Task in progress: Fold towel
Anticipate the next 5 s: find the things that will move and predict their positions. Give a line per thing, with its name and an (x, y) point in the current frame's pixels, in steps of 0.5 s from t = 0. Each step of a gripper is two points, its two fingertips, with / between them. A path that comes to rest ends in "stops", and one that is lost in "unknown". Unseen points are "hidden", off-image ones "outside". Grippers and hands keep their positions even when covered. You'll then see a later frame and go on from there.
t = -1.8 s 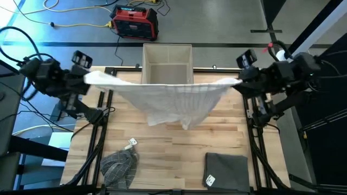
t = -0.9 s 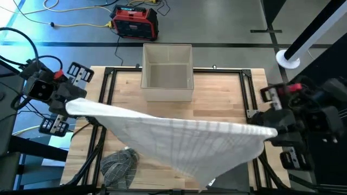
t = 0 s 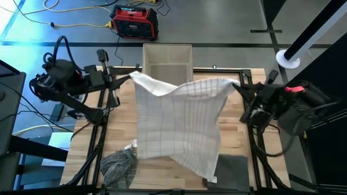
white checked towel: (180, 123) (179, 116) (179, 113) (180, 109) (180, 108) (176, 124) (176, 125) (177, 122) (176, 126) (177, 130) (179, 136)
robot's left gripper: (136, 72)/(136, 72) (140, 58)/(140, 59) (146, 50)/(146, 50) (153, 42)/(153, 42) (149, 46)/(149, 46) (137, 88)/(137, 88) (152, 87)/(152, 87) (144, 93)/(144, 93) (145, 118)/(145, 118) (140, 130)/(140, 130) (144, 155)/(144, 155)
robot's right gripper: (234, 83)/(234, 83) (229, 82)/(229, 82) (228, 74)/(228, 74) (226, 73)/(226, 73) (223, 79)/(223, 79) (216, 115)/(216, 115) (215, 105)/(215, 105) (222, 106)/(222, 106) (201, 136)/(201, 136) (207, 146)/(207, 146) (210, 149)/(210, 149)

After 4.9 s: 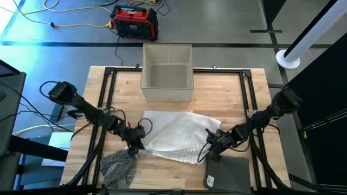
white checked towel: (179, 135) (178, 138) (174, 139) (174, 135) (175, 132) (176, 129) (178, 127) (176, 134) stops
robot's left gripper: (144, 150)/(144, 150) (146, 159)/(146, 159) (142, 141)/(142, 141) (140, 103)/(140, 103) (138, 78)/(138, 78) (137, 69)/(137, 69) (143, 83)/(144, 83) (139, 109)/(139, 109) (140, 133)/(140, 133) (136, 144)/(135, 145) (138, 143)/(137, 147)
robot's right gripper: (210, 150)/(210, 149) (208, 148)/(208, 148) (205, 143)/(205, 143) (212, 115)/(212, 115) (215, 92)/(215, 92) (219, 85)/(219, 85) (226, 95)/(226, 95) (216, 131)/(216, 131) (213, 156)/(213, 156) (217, 163)/(217, 161) (218, 160)/(219, 156)

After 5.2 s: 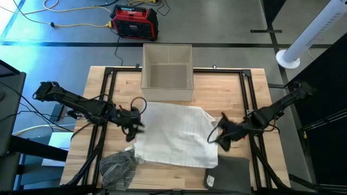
robot's left gripper: (144, 129)/(144, 134) (151, 114)/(151, 115) (151, 116)/(151, 116) (151, 119)/(151, 119) (143, 115)/(143, 115) (145, 114)/(145, 114) (147, 115)/(147, 115) (142, 118)/(142, 118) (141, 121)/(141, 121) (143, 120)/(143, 120) (144, 120)/(144, 120)
robot's right gripper: (215, 144)/(216, 141) (210, 122)/(210, 122) (211, 117)/(211, 117) (208, 120)/(208, 120) (218, 119)/(218, 119) (211, 118)/(211, 118) (206, 117)/(206, 117) (207, 105)/(207, 105) (205, 113)/(205, 113) stops

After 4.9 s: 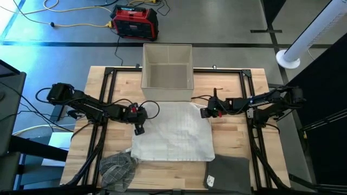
white checked towel: (172, 132) (172, 132) (172, 132) (171, 131) (171, 130) (171, 130) (171, 129) (171, 133) (166, 138) stops
grey plaid towel: (118, 170) (118, 170) (118, 170) (118, 170) (118, 171) (117, 171) (117, 171) (116, 172) (114, 175) stops
robot's left gripper: (144, 120)/(144, 120) (144, 120)/(144, 120) (144, 120)/(144, 120) (140, 120)/(140, 120) (139, 119)/(139, 119) (140, 119)/(140, 119) (138, 133)/(138, 133) (138, 146)/(138, 146) (132, 152)/(132, 152) (135, 131)/(135, 131) (134, 131)/(134, 131)
robot's right gripper: (203, 114)/(205, 114) (200, 111)/(204, 111) (203, 109)/(203, 109) (206, 108)/(206, 108) (210, 100)/(210, 100) (209, 107)/(212, 106) (209, 133)/(211, 130) (208, 140)/(208, 140) (213, 150)/(213, 150) (206, 115)/(206, 115) (196, 108)/(199, 102)

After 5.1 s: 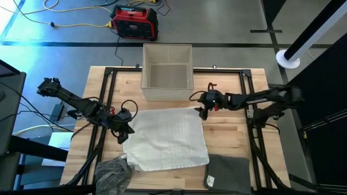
white checked towel: (165, 139) (165, 139) (165, 139) (165, 139) (165, 139) (169, 135) (175, 126) (178, 125) (180, 132) stops
robot's left gripper: (134, 132)/(134, 132) (130, 128)/(130, 128) (126, 113)/(129, 118) (128, 108)/(133, 112) (127, 112)/(132, 116) (135, 112)/(136, 113) (145, 98)/(145, 98) (139, 104)/(139, 104) (144, 125)/(144, 125) (143, 135)/(143, 137) (142, 143)/(141, 147)
robot's right gripper: (195, 108)/(197, 102) (195, 112)/(196, 108) (195, 113)/(195, 113) (196, 114)/(196, 114) (196, 114)/(196, 114) (198, 112)/(198, 112) (208, 99)/(208, 99) (214, 107)/(214, 107) (215, 127)/(215, 127) (216, 139)/(216, 136) (220, 147)/(220, 143)

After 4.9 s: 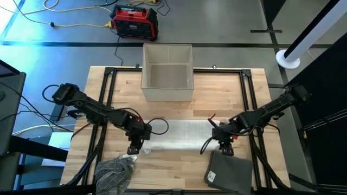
white checked towel: (180, 135) (180, 135) (180, 130) (180, 127) (180, 127) (180, 128) (180, 127) (180, 124) stops
robot's left gripper: (140, 145)/(140, 149) (146, 134)/(146, 135) (145, 130)/(145, 130) (147, 125)/(147, 125) (143, 128)/(143, 128) (142, 131)/(142, 131) (149, 129)/(149, 129) (161, 126)/(161, 126) (163, 128)/(163, 128) (159, 129)/(159, 129) (164, 121)/(164, 121)
robot's right gripper: (219, 149)/(219, 144) (212, 136)/(212, 136) (216, 121)/(216, 121) (220, 112)/(220, 112) (216, 118)/(222, 117) (214, 121)/(217, 120) (213, 116)/(213, 115) (179, 120)/(179, 120) (168, 121)/(169, 120) (178, 118)/(181, 115) (194, 126)/(194, 126)

